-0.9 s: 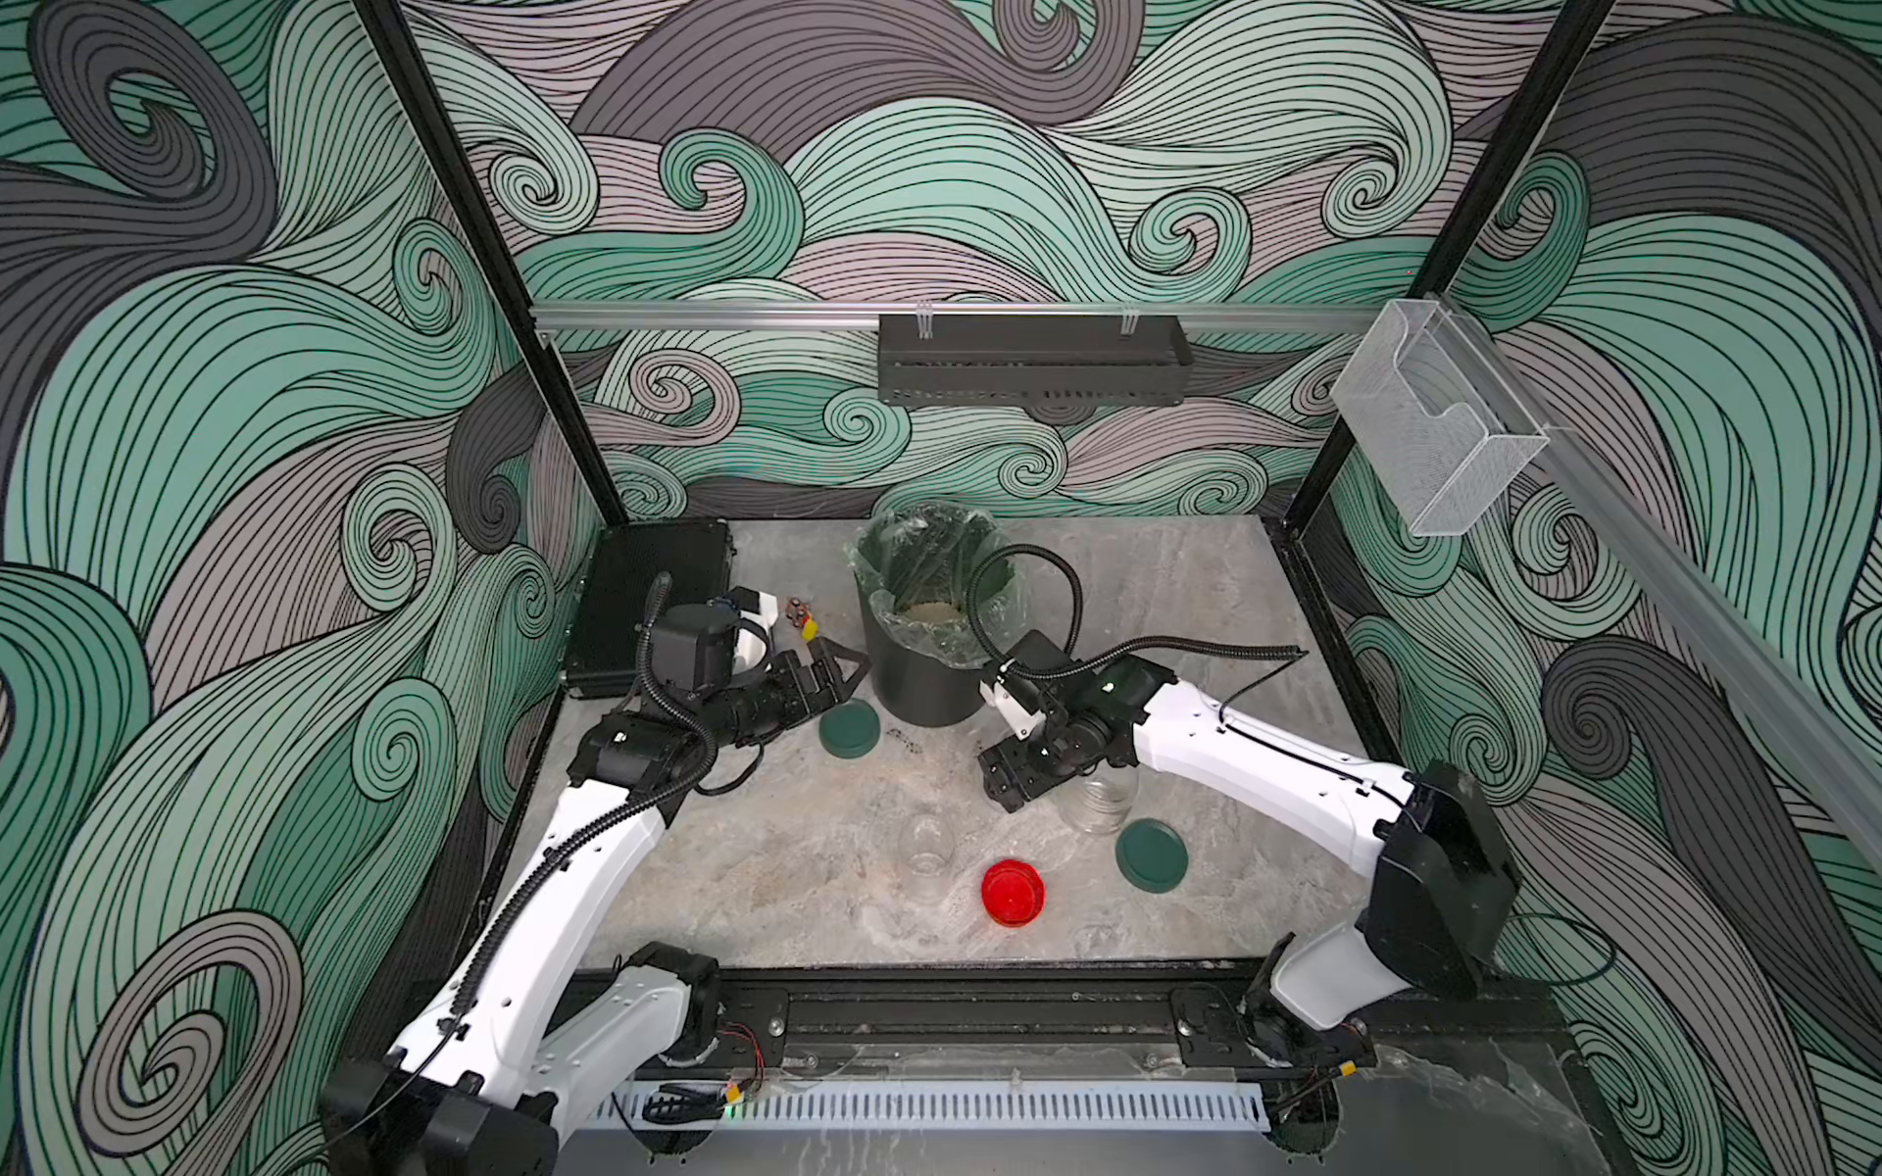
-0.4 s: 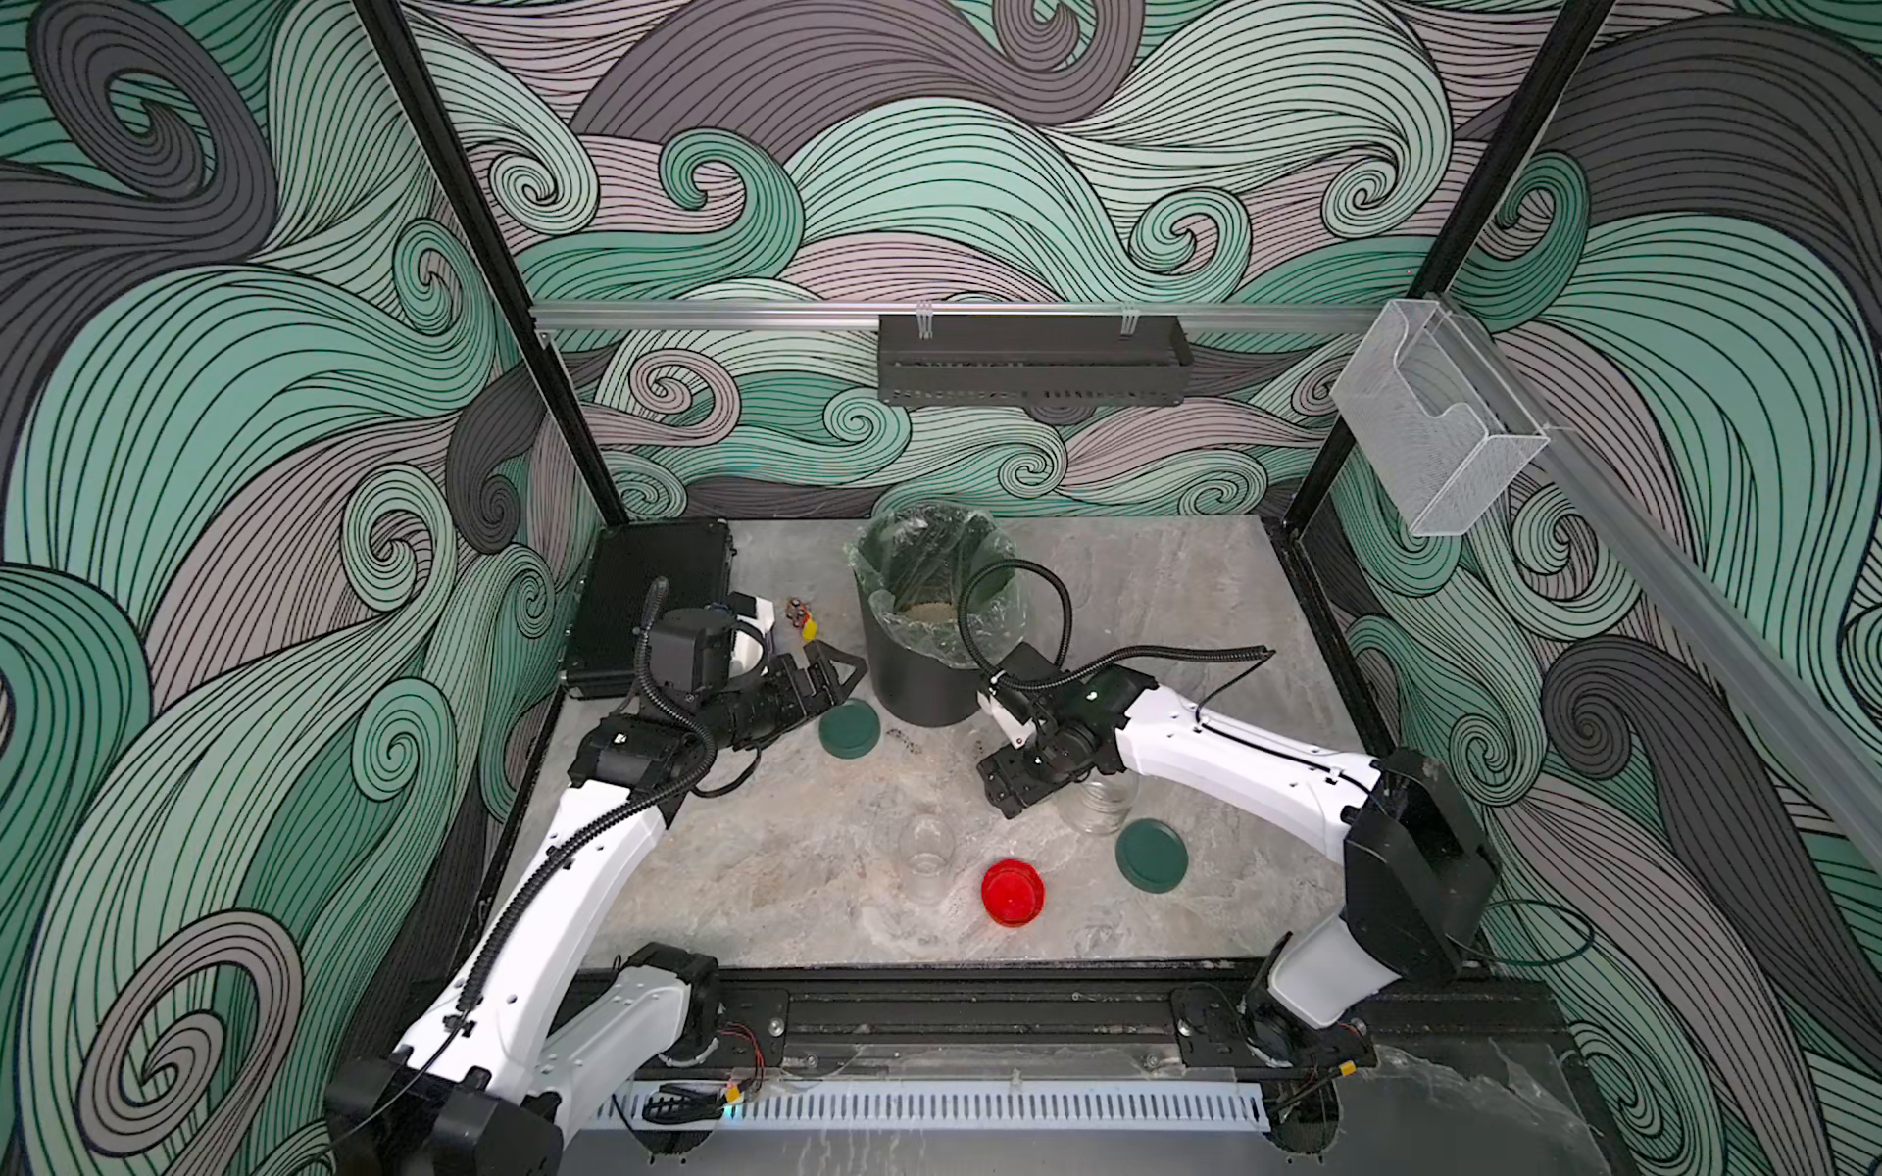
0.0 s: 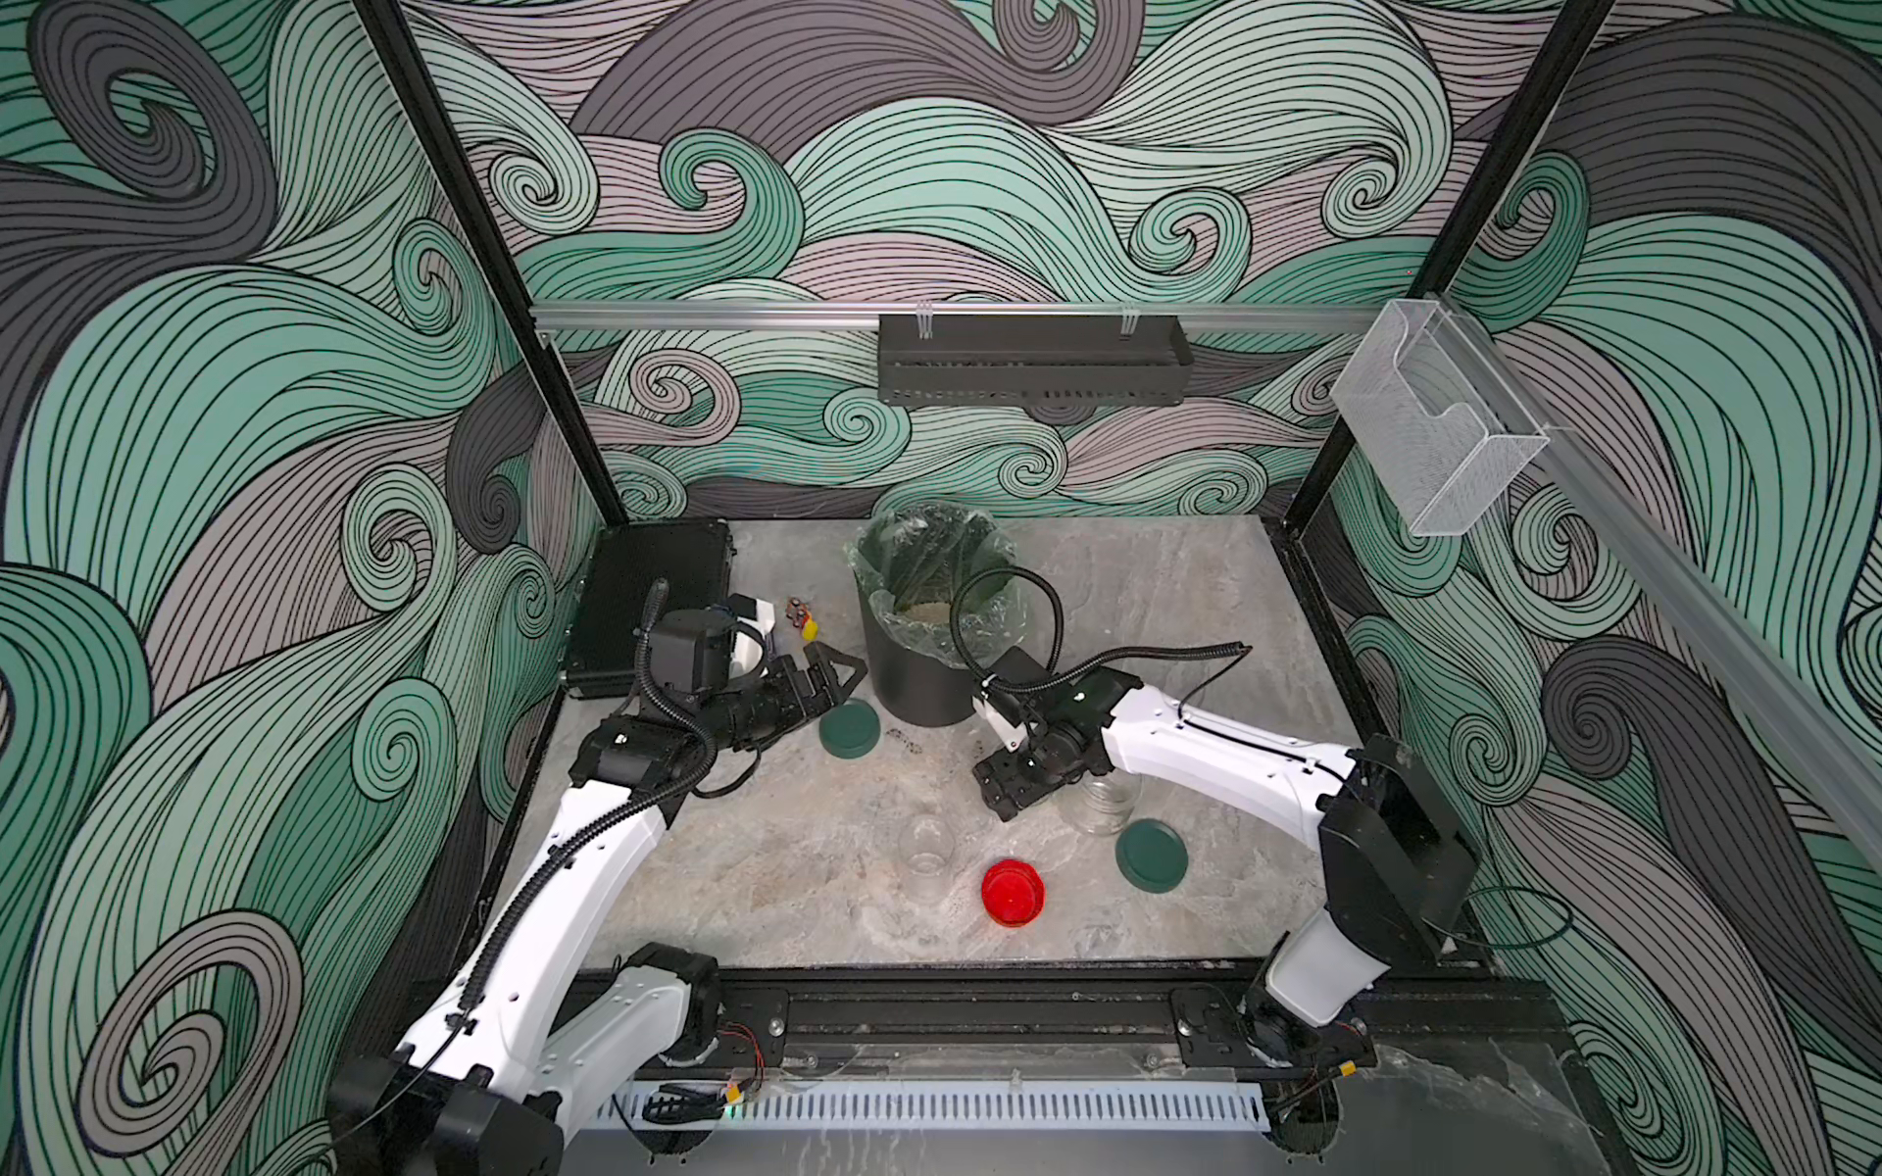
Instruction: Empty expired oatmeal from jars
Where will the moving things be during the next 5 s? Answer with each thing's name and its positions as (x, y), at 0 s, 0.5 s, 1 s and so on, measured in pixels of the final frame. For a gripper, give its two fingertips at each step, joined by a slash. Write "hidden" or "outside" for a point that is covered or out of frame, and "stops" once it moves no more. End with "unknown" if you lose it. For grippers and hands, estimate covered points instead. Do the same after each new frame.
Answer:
robot's left gripper: (809, 702)/(863, 669) (813, 702)/(866, 669) (813, 702)/(866, 669) (804, 701)/(860, 672) (729, 677)/(805, 656) (713, 671)/(789, 670) (691, 685)/(763, 681) stops
robot's right gripper: (990, 800)/(1045, 766) (989, 804)/(1043, 770) (980, 803)/(1041, 764) (1000, 763)/(1066, 718) (1086, 682)/(1162, 656) (1149, 660)/(1224, 653) (1166, 659)/(1241, 658) (1173, 681)/(1248, 686) (1177, 668)/(1251, 675) stops

